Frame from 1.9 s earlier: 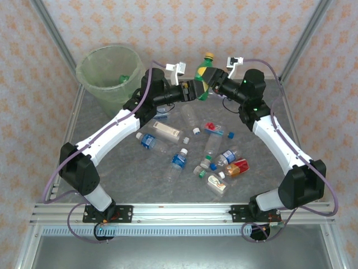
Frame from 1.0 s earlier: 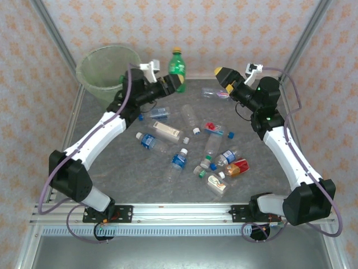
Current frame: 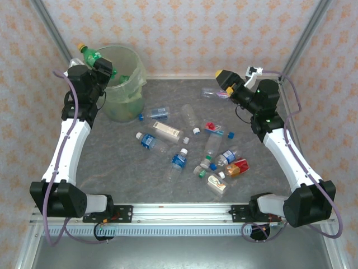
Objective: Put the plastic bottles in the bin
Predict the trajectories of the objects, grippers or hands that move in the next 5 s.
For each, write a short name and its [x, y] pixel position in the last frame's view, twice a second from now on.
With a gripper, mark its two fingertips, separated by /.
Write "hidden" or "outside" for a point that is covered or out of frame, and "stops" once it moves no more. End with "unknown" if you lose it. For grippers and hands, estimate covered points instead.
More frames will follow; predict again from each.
green bottle with yellow cap: [98, 61] hidden hidden hidden hidden hidden [119, 85] hidden hidden hidden hidden
clear bottle with purple label: [217, 94] [217, 94] [217, 94] [217, 94] [217, 94] [216, 96] [213, 99] [206, 98] [206, 98] [209, 100] [211, 97]
robot's left gripper: [102, 74]/[106, 62] [101, 76]/[106, 60] [116, 77]/[127, 62] [142, 88]/[158, 80] [139, 98]/[156, 91] [137, 99]/[155, 93] [136, 99]/[155, 94] [139, 98]/[158, 93] [140, 98]/[158, 95] [135, 101]/[154, 95] [134, 100]/[151, 91]
robot's right gripper: [216, 74]/[224, 83] [216, 75]/[224, 84] [213, 79]/[222, 91] [211, 72]/[223, 83] [207, 64]/[219, 74] [208, 76]/[222, 85] [207, 87]/[221, 95] [205, 91]/[218, 98] [203, 100]/[214, 105] [205, 101]/[215, 105] [207, 102]/[215, 105]

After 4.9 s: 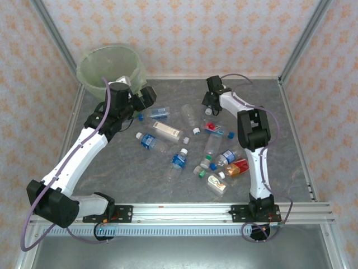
clear bottle with purple label: [211, 100] [211, 85] [182, 82] [171, 82] [166, 83] [153, 75] [115, 59] [100, 53] [117, 69] hidden hidden
robot's left gripper: [133, 101]/[151, 92] [148, 94]/[161, 86] [158, 86]/[168, 78] [163, 79]/[171, 72] [169, 77]/[174, 72] [156, 69]/[161, 64] [107, 55]/[112, 47] [91, 49]/[96, 40] [108, 59]/[118, 54] [108, 66]/[126, 58] [108, 62]/[126, 53]
robot's right gripper: [207, 102]/[214, 105] [206, 86]/[214, 90] [177, 88]/[185, 88] [166, 90]/[175, 88] [163, 93]/[172, 90] [162, 94]/[182, 89] [173, 82]/[193, 80] [177, 81]/[197, 79] [175, 80]/[195, 77] [176, 79]/[196, 77] [184, 86]/[205, 87]

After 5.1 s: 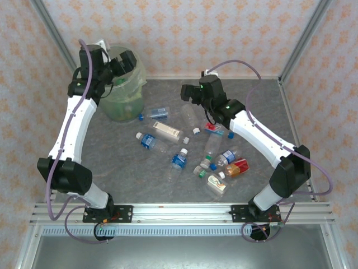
square bottle with cream label and green neck: [213, 182] [213, 182] [213, 182] [212, 182] [214, 184] [214, 186] [210, 181] [203, 173] [199, 173] [199, 172] [197, 158]
orange bottle with red label: [235, 169] [235, 169] hidden [235, 169] [235, 169] [236, 169] [237, 172] [237, 175] hidden [238, 175] hidden
robot's left gripper: [112, 65]/[131, 57] [131, 83]/[148, 77] [138, 85]/[154, 79] [136, 84]/[152, 79] [136, 84]/[152, 79] [136, 84]/[152, 79] [135, 86]/[152, 81] [135, 86]/[152, 81] [136, 87]/[153, 82] stops
robot's right gripper: [186, 89]/[207, 91] [197, 120]/[215, 121] [200, 163]/[218, 161] [202, 177]/[220, 176] [208, 181]/[226, 181] [207, 183]/[222, 183] [199, 175]/[211, 174] [192, 168]/[208, 166] [194, 178]/[212, 176] [195, 182]/[213, 181] [199, 180]/[211, 179]

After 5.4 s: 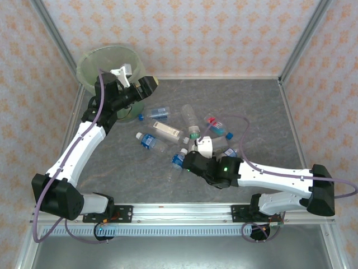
square bottle with cream label and green neck: [195, 148] [193, 134] [192, 130] [192, 129] [189, 115] [153, 85] [116, 64] [99, 66] [100, 71] [105, 90] [106, 90]
robot's left gripper: [146, 87]/[156, 81] [172, 102]/[178, 99] [191, 115]/[198, 113] [197, 118]/[201, 116] [189, 104]/[193, 103] [148, 72]/[152, 68] [98, 50]/[103, 45] [81, 53]/[88, 49] [84, 60]/[91, 57] [79, 63]/[99, 53] [102, 61]/[123, 53]
robot's right gripper: [190, 156]/[203, 155] [188, 141]/[201, 139] [188, 140]/[201, 139] [189, 139]/[203, 138] [186, 135]/[209, 134] [192, 117]/[214, 118] [189, 108]/[211, 108] [183, 106]/[205, 104] [184, 102]/[206, 101] [185, 101]/[207, 101] [191, 105]/[213, 108]

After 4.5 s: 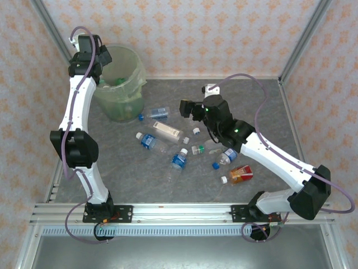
orange bottle with red label: [238, 175] [238, 175] [238, 175] [238, 175] [239, 173] [240, 172] [236, 165] [216, 136] [196, 107] [181, 100] [176, 100]
robot's left gripper: [79, 63]/[99, 53] [103, 62]/[124, 53] [132, 79]/[151, 73] [147, 84]/[165, 80] [147, 85]/[164, 81] [146, 84]/[164, 81] [146, 84]/[164, 81] [155, 84]/[169, 79] [166, 87]/[175, 83] [172, 91]/[179, 88] [175, 93]/[181, 90]
robot's right gripper: [185, 101]/[207, 101] [191, 105]/[213, 108] [212, 123]/[232, 133] [232, 148]/[247, 164] [232, 166]/[244, 181] [229, 173]/[238, 185] [230, 161]/[238, 170] [217, 127]/[227, 130] [191, 111]/[202, 110] [175, 108]/[185, 105] [170, 108]/[180, 105]

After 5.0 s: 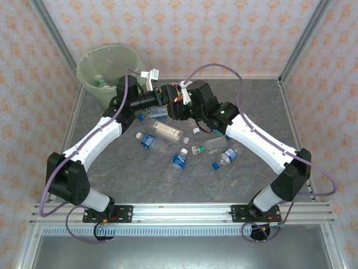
orange bottle with red label: [176, 100] [176, 100] [169, 92] [141, 77] [114, 61] [121, 67] [125, 79] [127, 82] hidden hidden hidden
robot's left gripper: [175, 93]/[181, 90] [176, 93]/[180, 91] [166, 85]/[171, 82] [117, 59]/[122, 53] [97, 53]/[104, 46] [112, 59]/[124, 52] [107, 60]/[124, 50] [111, 67]/[129, 58] [113, 79]/[131, 71] [114, 83]/[132, 75] [115, 83]/[132, 76]
robot's right gripper: [170, 108]/[180, 105] [169, 109]/[181, 105] [177, 113]/[198, 108] [182, 111]/[204, 107] [183, 108]/[205, 104] [185, 107]/[206, 104] [185, 106]/[206, 104] [182, 116]/[202, 115] [175, 145]/[195, 145] [169, 163]/[189, 162] [175, 168]/[194, 167]

